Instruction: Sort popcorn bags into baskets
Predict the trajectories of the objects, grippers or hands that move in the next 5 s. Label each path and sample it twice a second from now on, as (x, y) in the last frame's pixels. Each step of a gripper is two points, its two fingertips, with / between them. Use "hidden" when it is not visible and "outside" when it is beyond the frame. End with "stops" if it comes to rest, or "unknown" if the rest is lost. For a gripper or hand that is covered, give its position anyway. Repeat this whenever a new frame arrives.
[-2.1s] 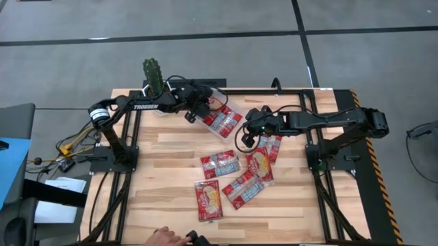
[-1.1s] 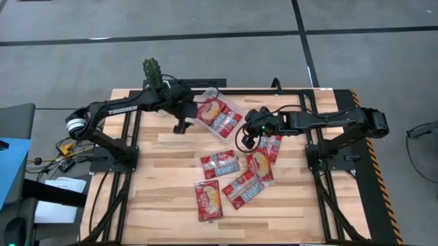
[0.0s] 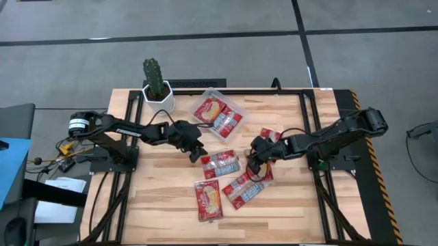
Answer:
red popcorn bag: (220, 164) (220, 164) (220, 164) (216, 166) (214, 165) (211, 148) (210, 126) (211, 117) (213, 117) (219, 118) (227, 119)
robot's left gripper: (205, 146)/(208, 153) (213, 153)/(215, 160) (211, 161)/(213, 167) (214, 164)/(214, 167) (214, 163)/(214, 164) (209, 152)/(209, 153) (205, 121)/(205, 121) (205, 116)/(205, 116) (207, 117)/(207, 117) (209, 119)/(210, 123) (207, 112)/(209, 111)
robot's right gripper: (247, 158)/(248, 157) (244, 164)/(244, 163) (240, 173)/(240, 173) (232, 170)/(232, 170) (233, 165)/(233, 165) (237, 155)/(238, 154) (234, 132)/(235, 126) (230, 118)/(232, 110) (216, 120)/(217, 112) (221, 114)/(221, 113) (234, 121)/(234, 120)

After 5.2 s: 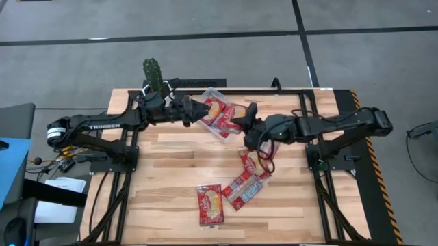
red popcorn bag: (231, 119) (229, 116) (227, 118) (224, 120) (223, 119) (223, 117) (215, 112) (214, 111) (221, 115) (226, 118) (228, 121)
robot's left gripper: (209, 111)/(210, 106) (220, 113)/(218, 107) (221, 116)/(219, 109) (221, 120)/(220, 113) (221, 120)/(220, 117) (220, 115)/(220, 115) (212, 112)/(212, 112) (213, 105)/(213, 105) (223, 110)/(223, 110) (226, 114)/(226, 115) (224, 113)/(228, 117)
robot's right gripper: (232, 122)/(232, 121) (229, 118)/(229, 117) (227, 122)/(227, 121) (223, 124)/(223, 122) (223, 122)/(223, 121) (225, 123)/(225, 118) (241, 128)/(242, 117) (249, 124)/(252, 114) (255, 124)/(258, 115) stops

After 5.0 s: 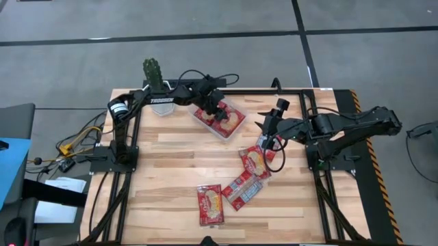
red popcorn bag: (255, 163) (255, 163) (255, 163) (251, 163) (245, 163) (237, 164) (230, 164) (227, 165) (224, 164) stops
red popcorn bag: (242, 190) (242, 190) (242, 190) (241, 190) (239, 190) (236, 192) (233, 193) stops
robot's left gripper: (224, 113)/(229, 117) (216, 112)/(220, 114) (211, 134)/(214, 138) (210, 146)/(213, 147) (206, 147)/(211, 149) (210, 153)/(215, 154) (211, 154)/(216, 155) stops
robot's right gripper: (256, 122)/(259, 114) (267, 143)/(272, 138) (269, 163)/(275, 160) (267, 168)/(271, 166) (253, 167)/(257, 165) (243, 165)/(246, 162) (236, 156)/(238, 153) (249, 165)/(250, 163) (242, 171)/(243, 169) (237, 162)/(238, 161) (238, 158)/(239, 157)

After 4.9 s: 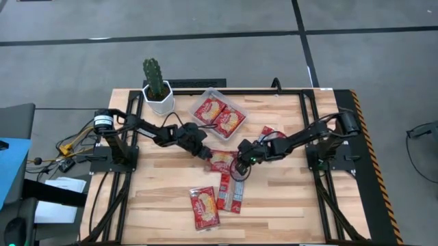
red popcorn bag: (223, 162) (221, 156) (211, 140) (207, 112) (211, 107) (213, 107) (213, 107) (211, 108) stops
robot's left gripper: (212, 158)/(213, 158) (214, 151)/(214, 151) (212, 131)/(212, 131) (206, 97)/(206, 97) (212, 88)/(212, 88) (212, 96)/(213, 95) (209, 103)/(210, 99) (196, 104)/(200, 101) (205, 140)/(209, 140) (213, 166)/(217, 167) (215, 182)/(219, 184)
robot's right gripper: (237, 160)/(238, 158) (251, 144)/(252, 142) (258, 139)/(260, 137) (258, 138)/(260, 136) (258, 138)/(260, 137) (258, 140)/(260, 138) (258, 140)/(260, 139) (258, 140)/(260, 139) (263, 159)/(264, 157) (257, 186)/(258, 184) (246, 190)/(247, 188)

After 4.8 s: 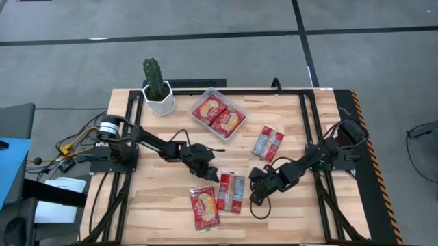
red popcorn bag: (231, 193) (229, 193) (219, 193) (218, 185) (224, 162) (231, 132) (232, 120) stops
red popcorn bag: (205, 208) (204, 208) (191, 208) (186, 208) stops
robot's left gripper: (216, 180)/(220, 181) (215, 181)/(220, 183) (212, 180)/(217, 182) (217, 178)/(218, 179) (226, 159)/(226, 159) (233, 124)/(233, 124) (231, 118)/(231, 118) (232, 116)/(232, 116) (232, 118)/(232, 118) (233, 119)/(231, 122) (233, 113)/(229, 122)
robot's right gripper: (252, 189)/(253, 187) (240, 192)/(242, 190) (230, 185)/(231, 184) (230, 176)/(231, 174) (248, 156)/(249, 154) (259, 145)/(260, 142) (265, 143)/(266, 141) (263, 139)/(264, 137) stops

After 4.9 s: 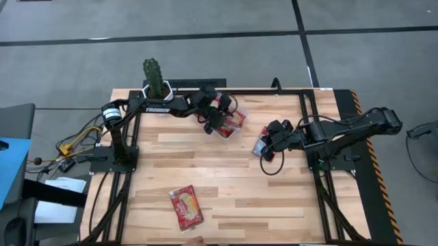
red popcorn bag: (268, 143) (268, 143) (268, 143) (262, 148) (246, 160) (231, 172) (230, 171) (228, 170) (225, 169) (227, 165) (232, 147)
robot's left gripper: (234, 115)/(230, 122) (220, 124)/(215, 133) (217, 136)/(215, 143) (214, 132)/(215, 140) (212, 160)/(213, 168) (219, 161)/(224, 166) (215, 164)/(222, 164) (219, 166)/(226, 165) (223, 167)/(225, 167) (228, 168)/(228, 168) (228, 133)/(228, 135)
robot's right gripper: (261, 140)/(263, 138) (261, 140)/(263, 138) (273, 146)/(275, 144) (271, 150)/(273, 149) (257, 165)/(258, 163) (240, 177)/(241, 175) (242, 175)/(243, 173) (237, 175)/(237, 173) (234, 172)/(234, 170) (245, 160)/(245, 158) (251, 151)/(251, 149)

